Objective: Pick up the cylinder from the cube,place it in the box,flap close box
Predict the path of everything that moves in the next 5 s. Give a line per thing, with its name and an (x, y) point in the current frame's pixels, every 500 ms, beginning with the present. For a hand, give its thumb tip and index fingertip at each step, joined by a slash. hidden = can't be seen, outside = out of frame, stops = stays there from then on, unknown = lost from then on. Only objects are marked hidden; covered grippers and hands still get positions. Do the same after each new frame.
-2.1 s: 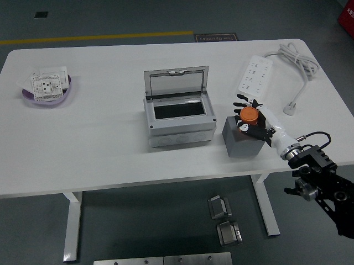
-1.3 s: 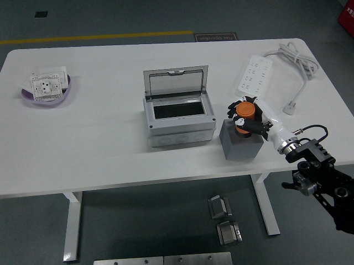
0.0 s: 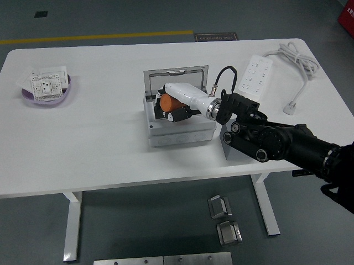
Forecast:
orange cylinder: (174, 102) (184, 100) (183, 104) (183, 112) stops
transparent hinged box lid: (176, 82) (176, 82) (176, 82) (176, 82) (176, 82) (176, 82) (176, 83) (176, 85) (177, 89) (179, 99) (181, 108)
white and black robot hand: (164, 114)/(158, 95) (173, 111)/(165, 94) (169, 112)/(160, 91) (164, 105)/(158, 74) (163, 78)/(157, 42) (150, 69)/(146, 36) (158, 80)/(156, 53) (162, 88)/(159, 63) (169, 96)/(163, 70) (176, 108)/(170, 82) (188, 110)/(184, 83)
human hand on the left: outside outside outside outside outside outside outside (169, 47)/(173, 61) (170, 68)/(174, 82) (170, 70)/(175, 86) (169, 70)/(175, 86)

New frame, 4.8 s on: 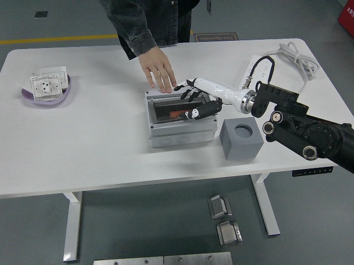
white and black robot hand: (179, 115)/(174, 89) (203, 101)/(199, 74) (249, 72)/(254, 43) (292, 78)/(302, 57) (296, 86)/(302, 65) (309, 78)/(315, 57) (309, 82)/(310, 63) (315, 78)/(315, 63) (309, 79)/(314, 65) (298, 79)/(300, 67) (279, 86)/(281, 73)
human hand on the left: (169, 70)/(175, 87) (169, 70)/(175, 86) (183, 72)/(179, 88) (207, 56)/(192, 57) outside outside outside outside outside outside outside
human hand on the right: outside outside outside outside outside (317, 10)/(314, 17) (273, 29)/(276, 34) (60, 26)/(65, 35) outside outside outside

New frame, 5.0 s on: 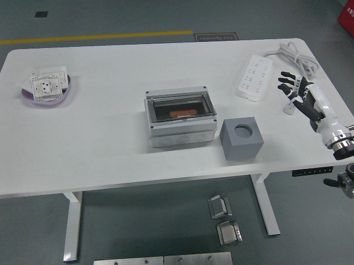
white and black robot hand: (279, 86)/(281, 73) (286, 85)/(289, 71) (292, 81)/(293, 73) (297, 79)/(300, 66) (291, 82)/(297, 67) (275, 85)/(278, 71) (264, 79)/(266, 65) (259, 78)/(258, 65) (277, 78)/(277, 65) (289, 76)/(289, 64) (298, 75)/(296, 65)

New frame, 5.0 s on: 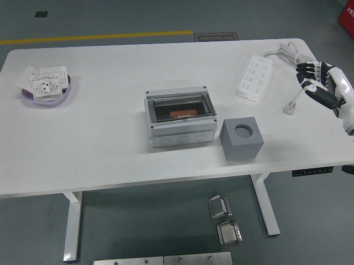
orange cylinder: (183, 114) (183, 114) (183, 114) (183, 114) (184, 113) (184, 113) (184, 113) (232, 117) (246, 122) stops
transparent hinged box lid: (181, 108) (181, 108) (181, 108) (181, 105) (178, 90) (177, 83) stops
white and black robot hand: (298, 75)/(296, 65) (308, 73)/(308, 63) (311, 76)/(312, 64) (295, 78)/(300, 60) (294, 79)/(298, 63) (294, 80)/(299, 64) (296, 79)/(301, 63) (292, 78)/(296, 63) (287, 89)/(291, 74) (263, 104)/(265, 87) (251, 106)/(253, 89)
human hand on the left: outside (36, 20)/(35, 25) (96, 50)/(95, 59) (155, 86)/(145, 109) (150, 84)/(148, 94) (148, 81)/(143, 91) (134, 69)/(126, 78) (111, 52)/(105, 56) (64, 34)/(64, 38) outside outside
human hand on the right: outside outside (181, 19)/(188, 26) (202, 88)/(219, 103) (205, 76)/(211, 84) (206, 83)/(210, 89) (181, 101)/(173, 114) (223, 108)/(239, 127) (242, 89)/(252, 97) (101, 56)/(108, 61) outside

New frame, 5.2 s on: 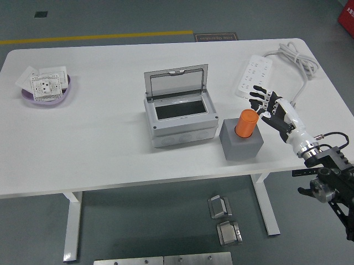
orange cylinder: (247, 123) (247, 123) (247, 123) (246, 123) (244, 121) (227, 112) (193, 99) (184, 93) (192, 98) (191, 106) (191, 107)
white and black robot hand: (252, 104)/(254, 87) (244, 102)/(246, 88) (237, 115)/(243, 89) (236, 118)/(240, 94) (235, 116)/(233, 100) (217, 112)/(210, 103) (181, 108)/(175, 94) (174, 105)/(166, 87) (182, 107)/(171, 92) (177, 109)/(163, 91) (177, 97)/(166, 79)
human hand on the right: outside outside outside outside outside outside outside (162, 9)/(166, 14) (211, 26)/(212, 29) (213, 28)/(213, 31) (176, 62)/(184, 69)

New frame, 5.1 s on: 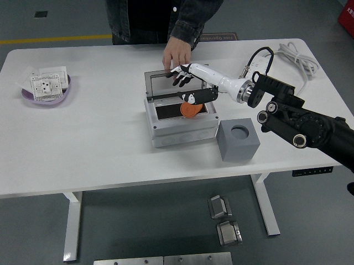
orange cylinder: (191, 107) (191, 107) (191, 107) (174, 113) stops
transparent hinged box lid: (176, 82) (176, 82) (176, 82) (176, 82) (176, 83) (177, 85) (178, 89) (180, 97) (182, 106) stops
white and black robot hand: (177, 94)/(166, 76) (160, 65)/(150, 44) (165, 60)/(161, 40) (163, 67)/(159, 46) (168, 84)/(164, 64) (170, 88)/(165, 68) (175, 98)/(168, 77) (183, 106)/(176, 84) (195, 109)/(188, 86) (223, 96)/(219, 70) (248, 80)/(249, 51)
human hand on the left: outside (98, 38)/(96, 43) (113, 40)/(116, 44) (99, 45)/(98, 49) (92, 38)/(92, 41) (104, 36)/(103, 39) (106, 34)/(104, 38) (86, 23)/(86, 27) (59, 18)/(60, 23) outside outside
human hand on the right: (167, 71)/(176, 79) (171, 73)/(178, 89) (207, 88)/(202, 105) (209, 68)/(209, 75) (167, 70)/(173, 84) (167, 68)/(173, 83) (167, 66)/(174, 83) (164, 67)/(173, 87) (133, 68)/(141, 79) (91, 65)/(94, 62) outside

